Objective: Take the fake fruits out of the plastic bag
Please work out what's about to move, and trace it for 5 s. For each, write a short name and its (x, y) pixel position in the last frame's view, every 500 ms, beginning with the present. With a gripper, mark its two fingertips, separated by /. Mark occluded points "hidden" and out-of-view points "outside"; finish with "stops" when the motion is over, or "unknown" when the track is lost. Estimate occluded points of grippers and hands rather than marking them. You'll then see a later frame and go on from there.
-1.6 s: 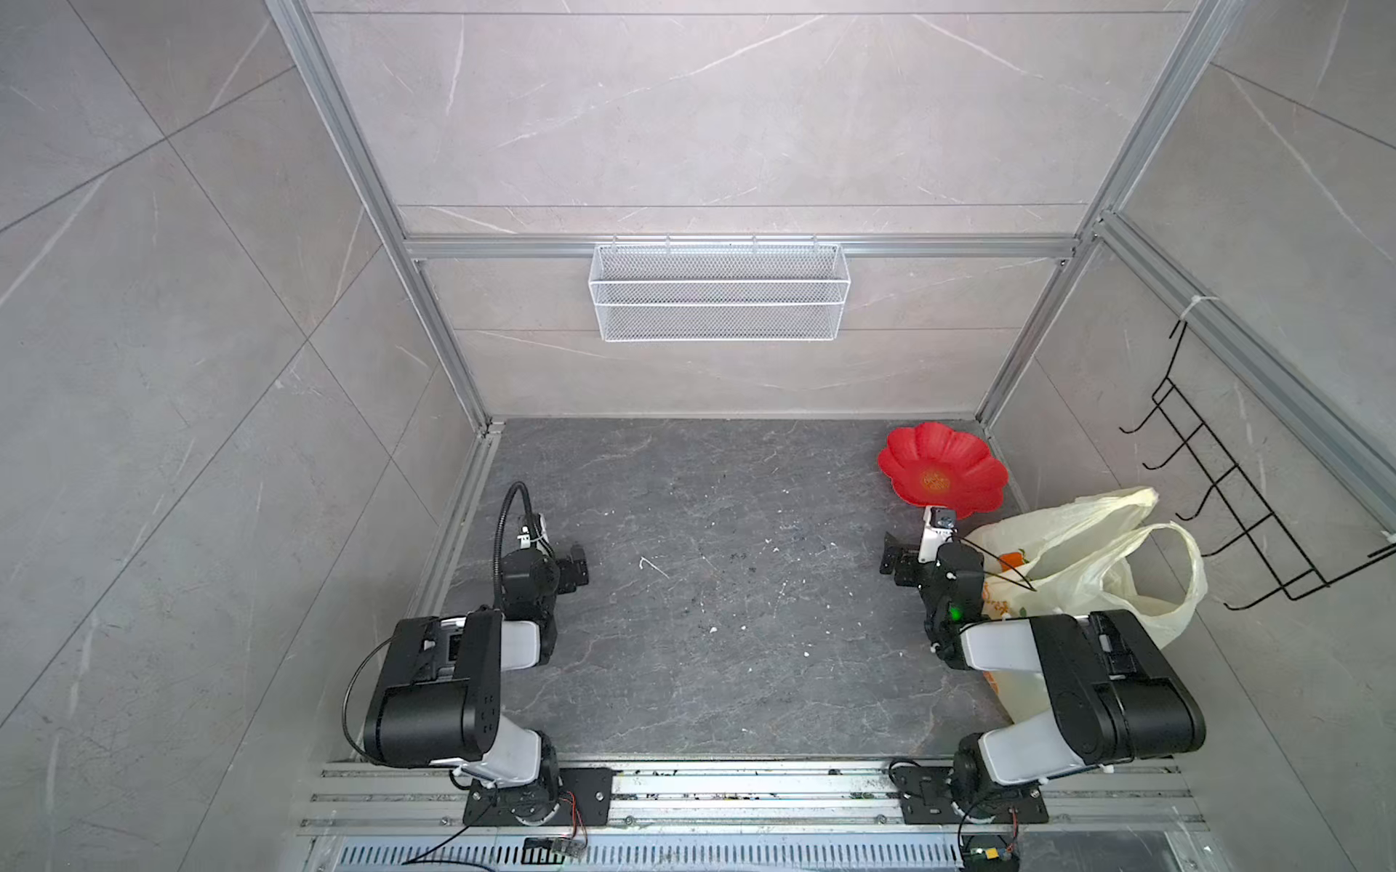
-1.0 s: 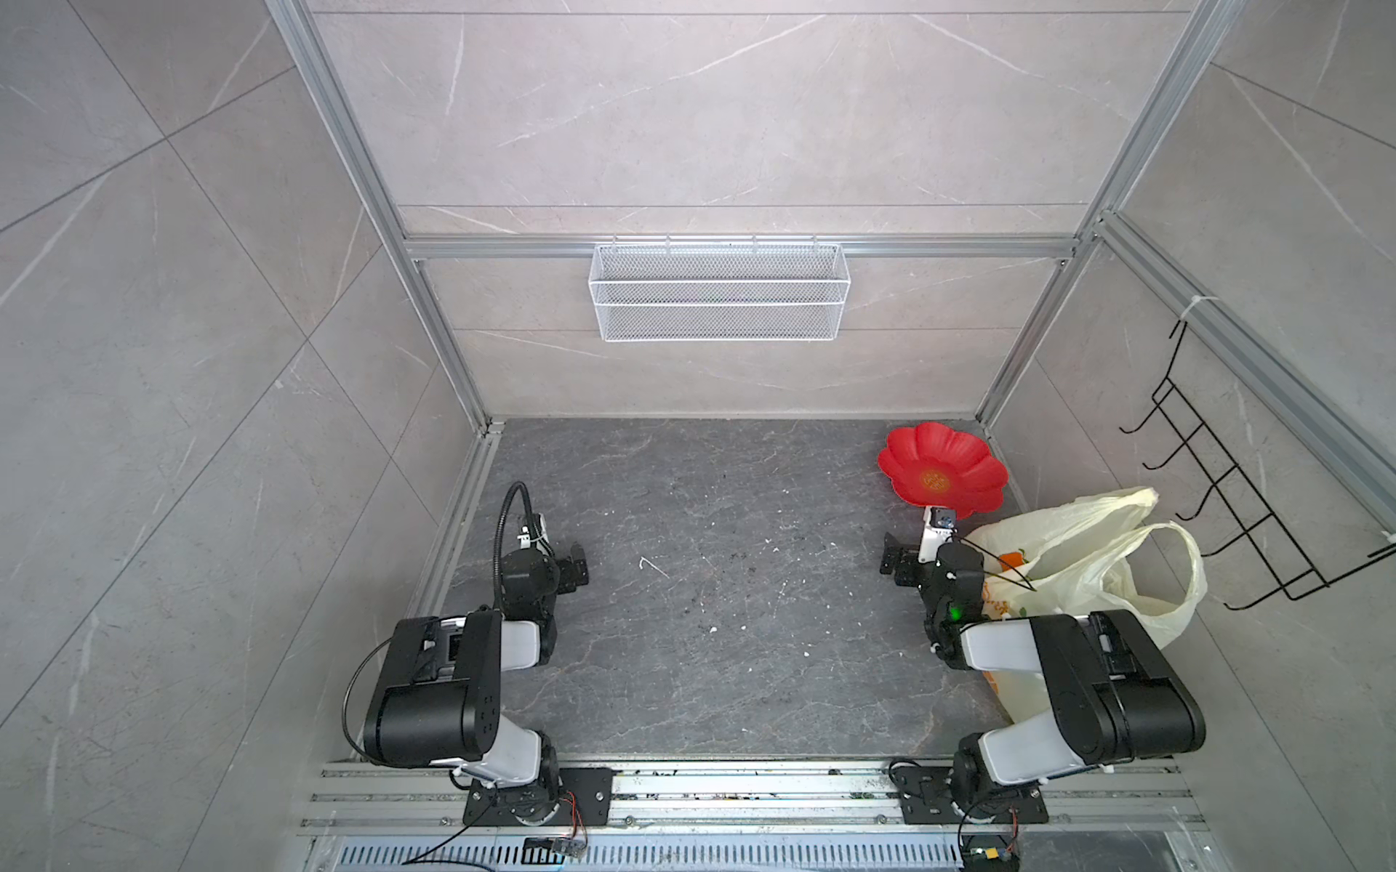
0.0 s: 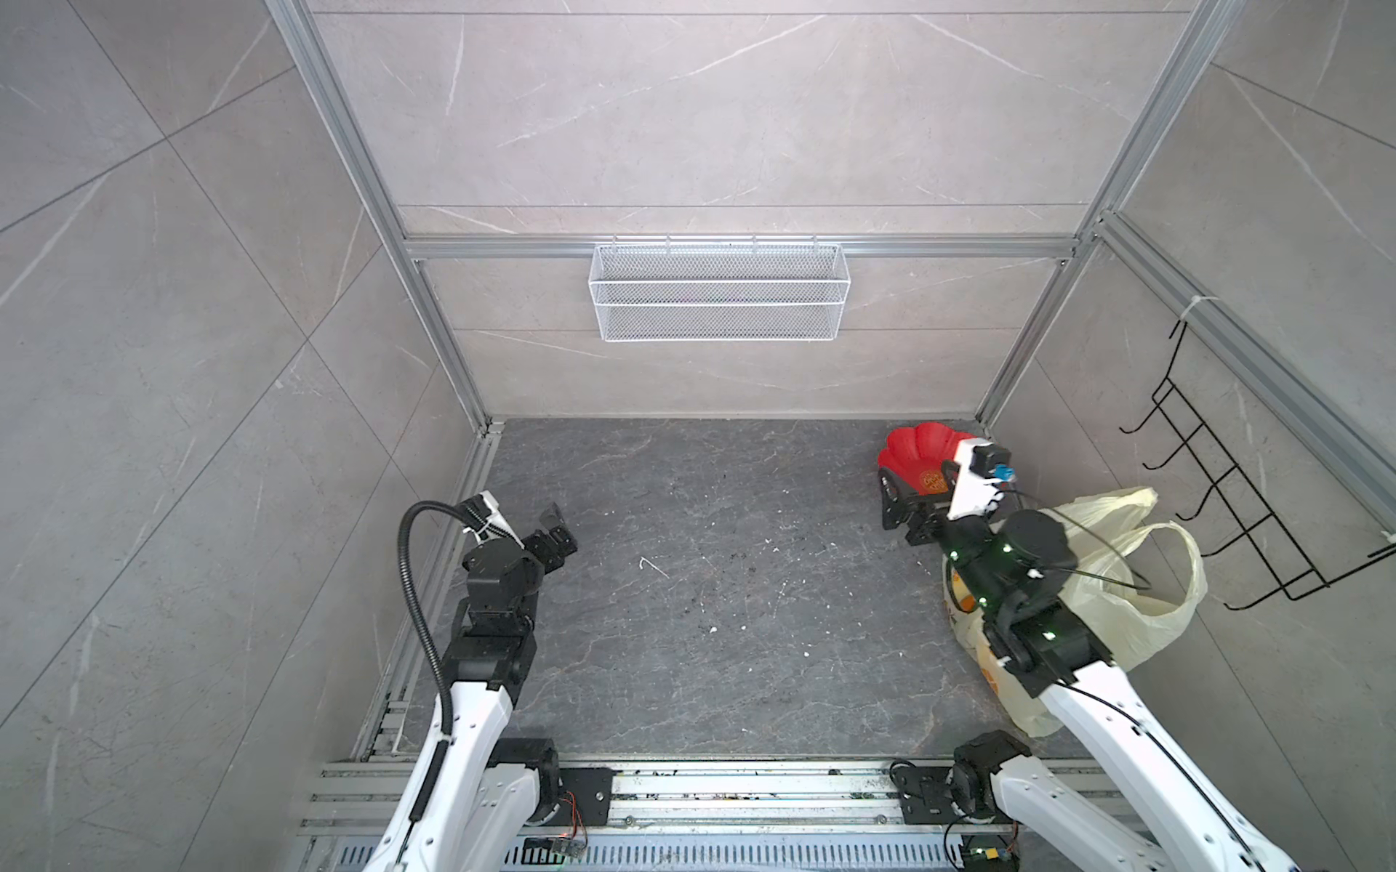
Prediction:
pale yellow plastic bag: (1064, 604) (1064, 604) (1064, 604) (1058, 604) (1033, 604) (1020, 598) (902, 567) (740, 551) (689, 555) stops
left gripper: (554, 508)/(574, 547) (563, 527)/(586, 545) (572, 545)/(598, 543) (574, 545)/(600, 543) (576, 545)/(602, 545) (576, 547)/(602, 545) (561, 545)/(587, 545) (550, 555)/(574, 555) (543, 550)/(568, 551) (554, 520)/(578, 528) (595, 508)/(611, 521)
right gripper: (881, 473)/(886, 523) (956, 507)/(970, 545) (1026, 537)/(1050, 563) (1036, 517)/(1059, 542) (1034, 488)/(1044, 501) (999, 483)/(1006, 494) (887, 476)/(890, 489) (723, 475)/(727, 492) (678, 504)/(689, 531) (711, 500)/(729, 546) (712, 504)/(723, 548)

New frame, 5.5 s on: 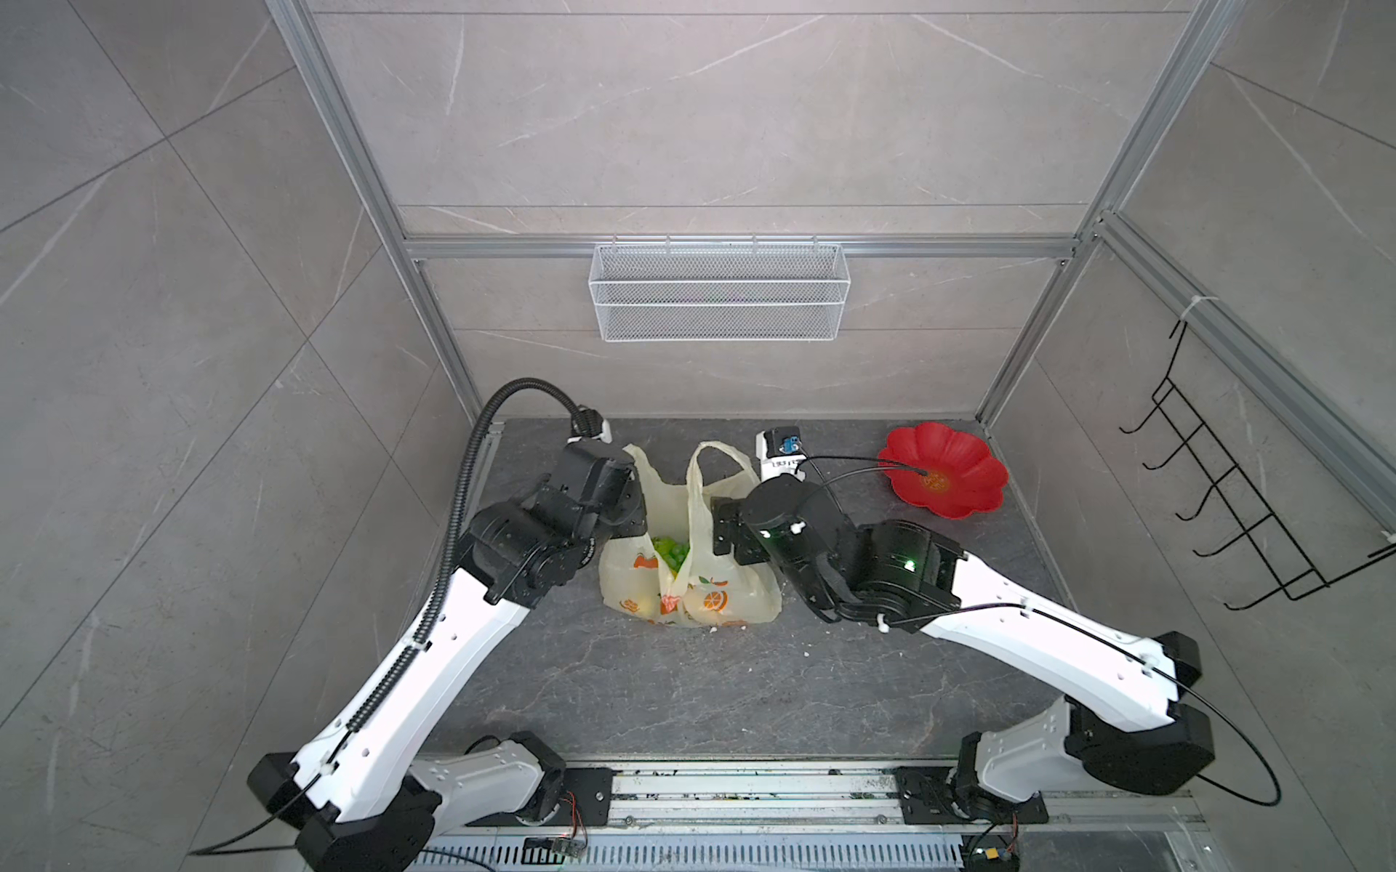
pale yellow plastic bag: (689, 552) (689, 552) (688, 552) (688, 549) (689, 530) (683, 519) (676, 508) stops
green grapes: (672, 554) (668, 554) (670, 557) hidden hidden hidden (659, 508) (664, 515) (665, 517) hidden (665, 517)
left gripper: (633, 497)/(641, 514) (620, 510)/(627, 525) (609, 506)/(615, 521) (587, 502)/(592, 516) (565, 473)/(567, 486) (563, 501)/(565, 512) (561, 530)/(563, 538) (559, 550)/(563, 558) (564, 543)/(580, 567) (659, 523)/(667, 536) (659, 510)/(667, 521)
right gripper: (713, 508)/(718, 549) (639, 506)/(654, 535) (626, 520)/(642, 541) (707, 527)/(714, 542) (792, 480)/(790, 493) (795, 502)/(793, 514) (798, 525)/(796, 536) (787, 536)/(785, 547) stops

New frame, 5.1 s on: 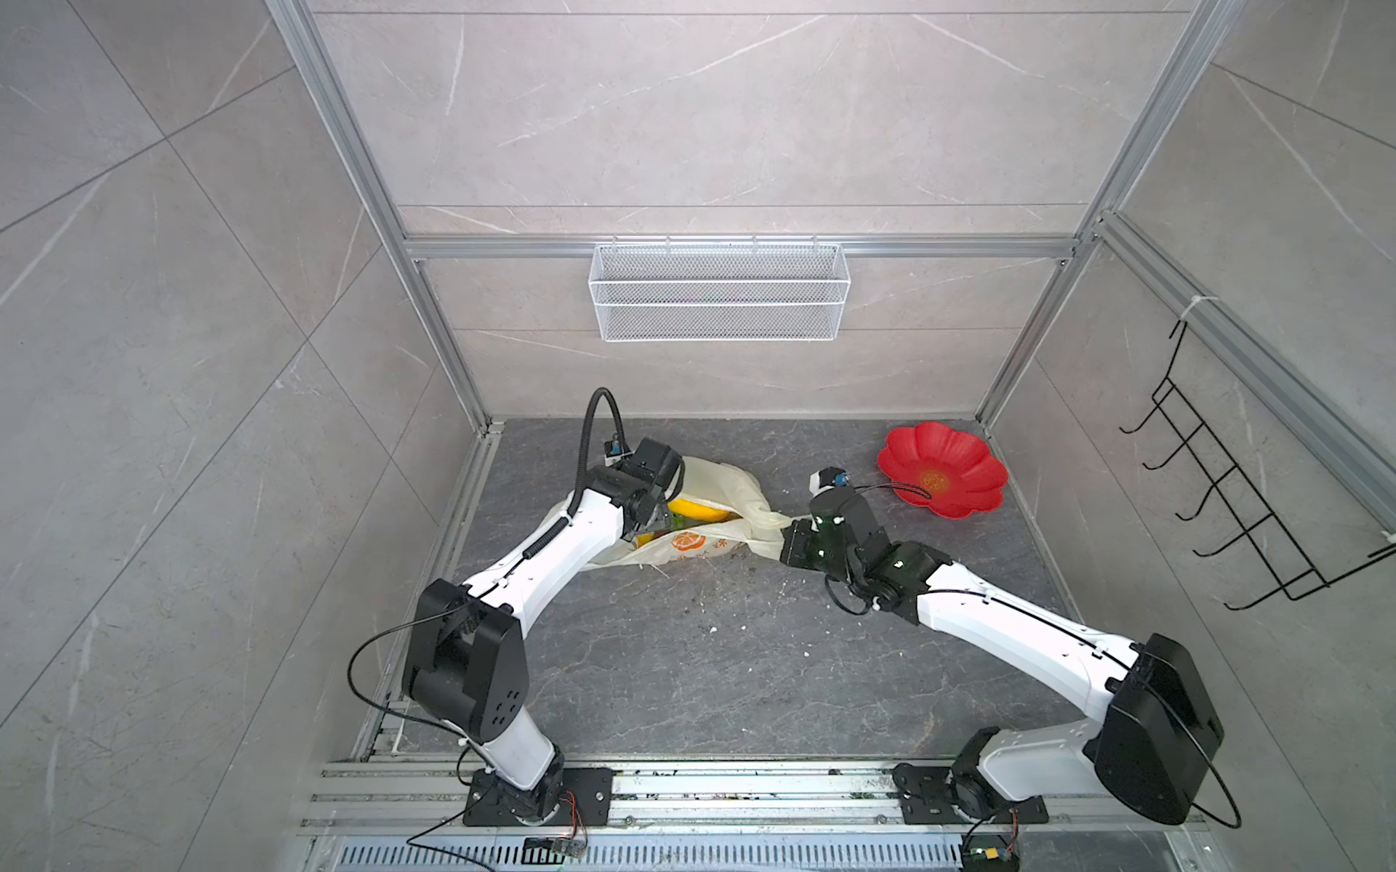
pale yellow plastic bag: (667, 514) (678, 512) (688, 510) (688, 517) (688, 528) (689, 534) (689, 534) (685, 536) (690, 540) (700, 544) (705, 548)
yellow banana: (694, 508) (694, 510) (693, 515) (691, 519) (691, 524) (690, 528) (691, 529) (690, 528) (708, 550) hidden hidden
yellow lemon: (641, 530) (641, 523) (644, 531) (647, 544) (645, 551) (643, 554) (643, 557) (643, 559) (652, 574) hidden hidden
green grapes: (665, 517) (665, 517) (665, 512) (664, 522) (664, 536) (664, 542) (665, 545) (665, 545) (678, 540) (694, 542) (698, 548)
dark avocado: hidden hidden (696, 499) (696, 503) hidden hidden (694, 513) (692, 511) hidden (733, 558) (734, 557)
bumpy light green fruit: hidden (646, 504) (646, 509) (644, 521) (642, 530) (639, 535) (639, 536) (641, 536) hidden (667, 543) (666, 547)
left gripper: (654, 508)/(663, 519) (628, 512)/(635, 521) (621, 524)/(625, 534) (626, 538)/(630, 548) (625, 552)/(629, 563) (623, 559)/(627, 570) (622, 561)/(626, 572) (622, 565)/(626, 576) (607, 559)/(611, 570) (611, 550)/(615, 560) (635, 549)/(639, 567)
right gripper: (787, 538)/(785, 549) (796, 532)/(794, 543) (800, 512)/(798, 539) (775, 511)/(778, 548) (728, 518)/(735, 553) (688, 520)/(700, 550) (711, 503)/(727, 531) (718, 496)/(733, 517) (768, 493)/(773, 505) (802, 502)/(801, 511) (796, 510)/(796, 519)

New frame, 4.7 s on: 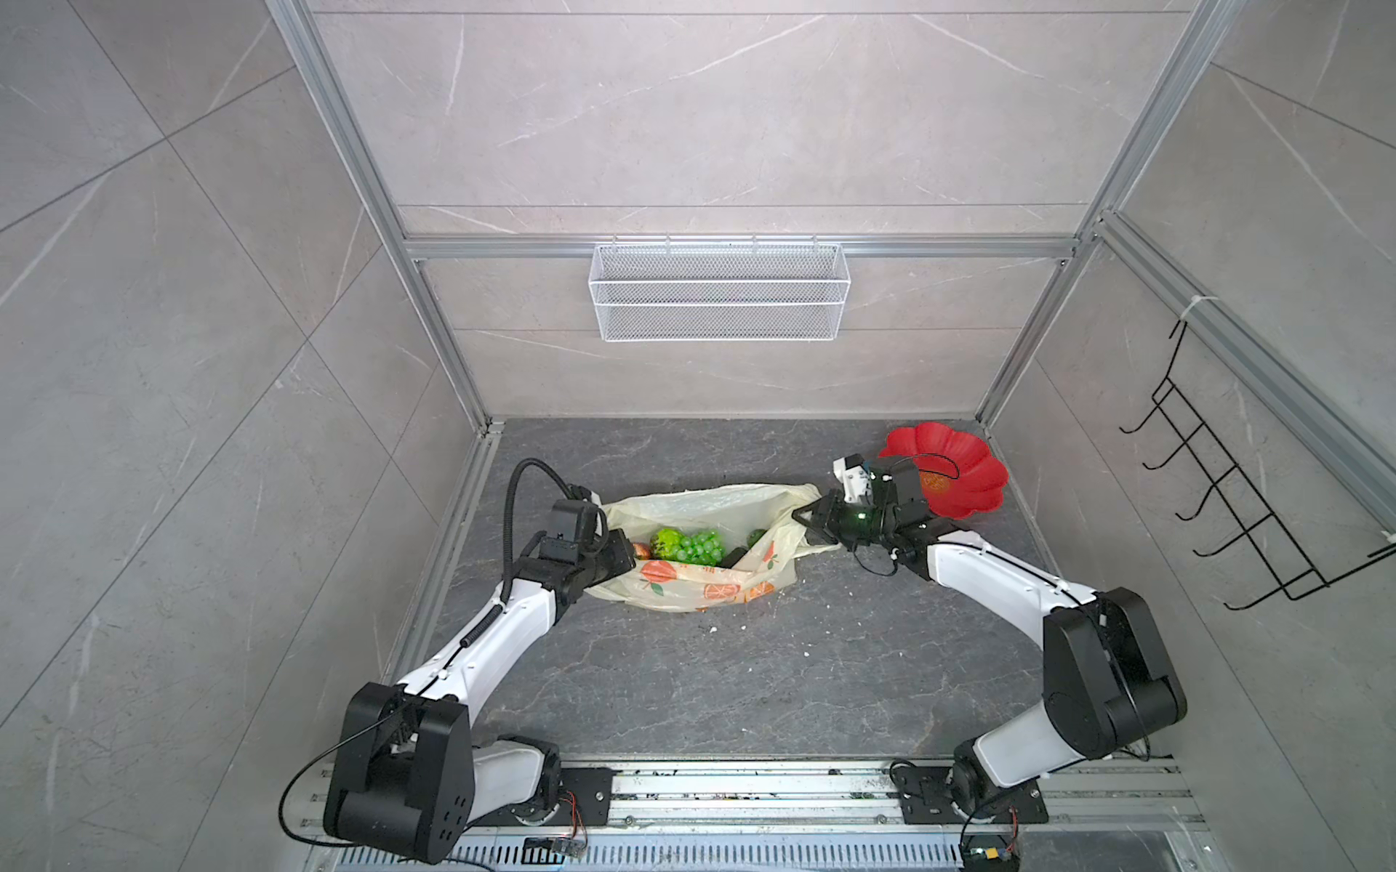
green grapes: (698, 547) (698, 549) (700, 545) (685, 549) (691, 550) (689, 554) (689, 555) (687, 555) (678, 559) stops
bumpy light green fruit: (667, 543) (665, 552) (667, 543) (657, 553) (661, 545) (661, 550) (660, 559) (656, 560) stops
left gripper: (626, 549)/(630, 558) (643, 549)/(646, 576) (633, 543)/(637, 554) (604, 552)/(608, 560) (633, 552)/(638, 561) (643, 563)/(648, 572) (637, 571)/(641, 580) (620, 565)/(625, 575) (623, 569)/(629, 582) (627, 572)/(633, 589) (636, 567)/(642, 585)
right gripper: (796, 510)/(796, 519) (796, 510)/(796, 519) (800, 508)/(800, 517) (785, 508)/(785, 517) (778, 504)/(780, 520) (763, 515)/(767, 539) (750, 522)/(760, 543) (781, 532)/(778, 547) (779, 543)/(778, 556) (777, 553)/(777, 564) (775, 559)/(775, 570)

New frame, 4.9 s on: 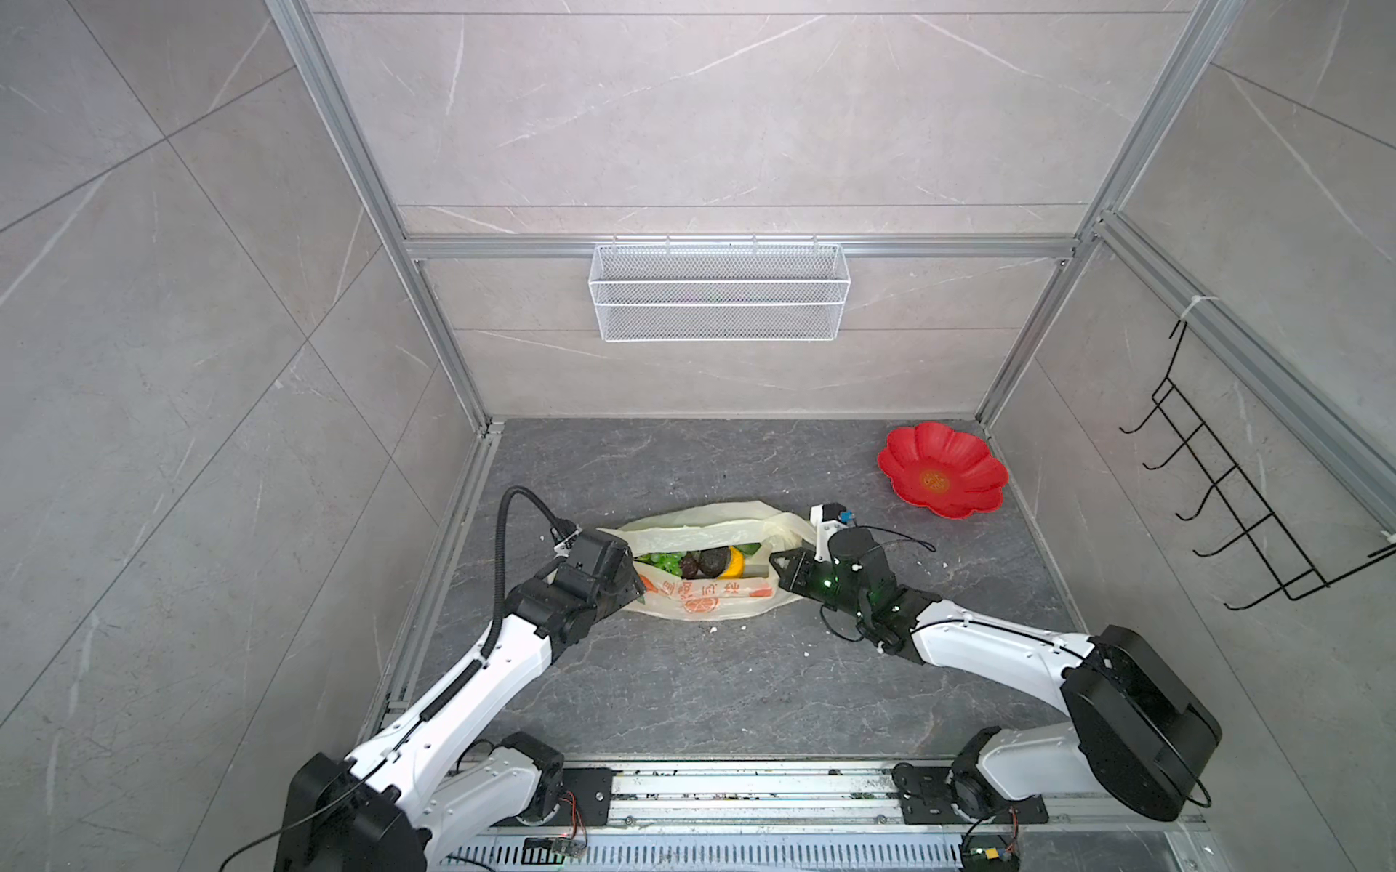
pale yellow plastic bag: (700, 560) (704, 562) (702, 559) (702, 554) (712, 545) (718, 541) (719, 540) stops
yellow banana: (722, 573) (726, 579) hidden hidden hidden hidden (740, 556) stops
green grapes: (665, 565) (680, 556) (676, 561) (675, 567) (692, 568) (706, 563) (710, 566) (707, 562) (707, 560) hidden hidden
dark avocado: (711, 562) (717, 560) (719, 558) (719, 555) (723, 548) (733, 542) (737, 545) (737, 544) (739, 544) (739, 545) hidden
dark green lime: (748, 547) (746, 555) (751, 550) (752, 541) (748, 523) (756, 517) stops
left gripper: (633, 571)/(639, 591) (647, 555)/(651, 568) (620, 564)/(624, 575) (603, 575)/(607, 584) (631, 584)/(635, 593) (649, 591)/(654, 599) (663, 590)/(667, 600) (670, 586)/(674, 601) (686, 579)/(691, 598) (703, 576)/(703, 601) (739, 570)/(735, 597)
right gripper: (777, 558)/(777, 569) (770, 562)/(772, 573) (782, 551)/(784, 560) (788, 532)/(790, 541) (777, 500)/(779, 508) (771, 500)/(772, 513) (768, 516)/(766, 535) (782, 522)/(779, 538) stops

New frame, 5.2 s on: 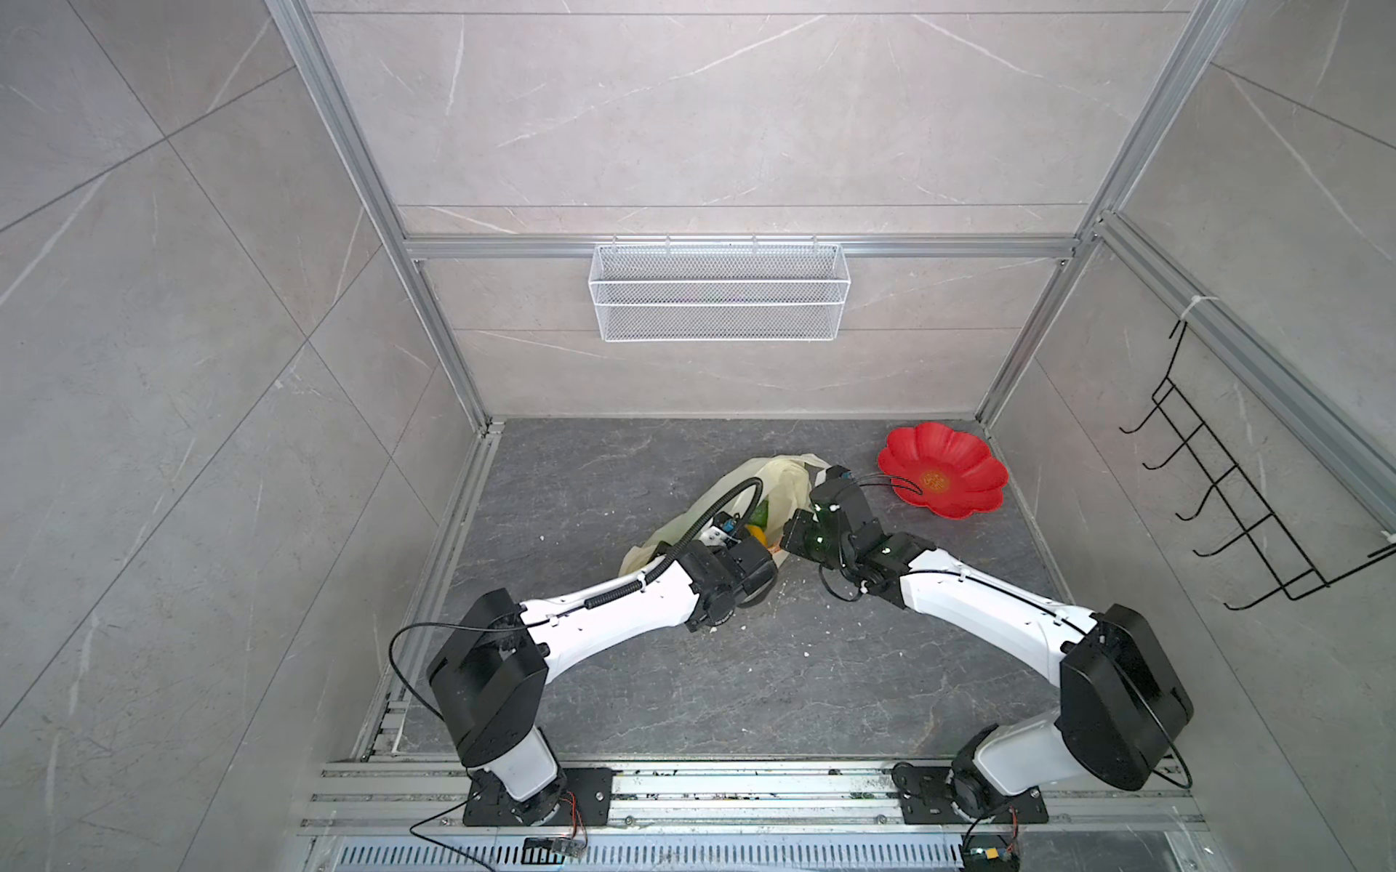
pale yellow plastic bag: (729, 536) (720, 543) (700, 556) (698, 539) (699, 545) (701, 551) (702, 554) (704, 554) (706, 552) (686, 545) (654, 534)
yellow banana: (746, 554) (744, 554) (735, 560) (734, 567) (730, 570) (729, 571) (729, 572) (729, 573) (731, 570) (713, 561) (674, 547)
yellow lemon: hidden hidden hidden (671, 576) (670, 576) (669, 576) (667, 578) (667, 578) (667, 577) (651, 568) (615, 552)
green grapes: hidden (702, 543) (687, 548) (687, 541) (685, 541) (688, 541) (689, 541) (689, 541) (689, 541) (670, 536) (635, 521)
dark avocado: hidden (735, 536) (723, 542) (729, 538) (729, 538) (729, 538) (729, 538) (729, 538) (728, 538) (711, 531) (678, 514)
dark green lime: (757, 514) (753, 512) (743, 518) (749, 517) (750, 517) (751, 519) (753, 519) hidden (747, 518) (729, 511) (702, 499)
bumpy light green fruit: hidden hidden (651, 549) (655, 533) (656, 536) (654, 535) (652, 538) (653, 539) (653, 539) (636, 533) (606, 525)
left gripper: (766, 565)/(759, 591) (685, 538)/(687, 552) (614, 547)/(616, 556) (638, 512)/(642, 524) (649, 523)/(653, 542) (644, 557)/(648, 567) (639, 571)/(643, 580) (639, 571)/(643, 580) (635, 570)/(640, 578) (614, 564)/(618, 573) (582, 558)/(587, 567)
right gripper: (790, 528)/(785, 543) (798, 538)/(794, 549) (794, 546)/(794, 555) (768, 551)/(770, 559) (767, 559)/(769, 568) (768, 563)/(769, 578) (762, 542)/(765, 570) (728, 514)/(737, 542) (753, 505)/(763, 520) (745, 498)/(748, 511) (733, 486)/(735, 495)

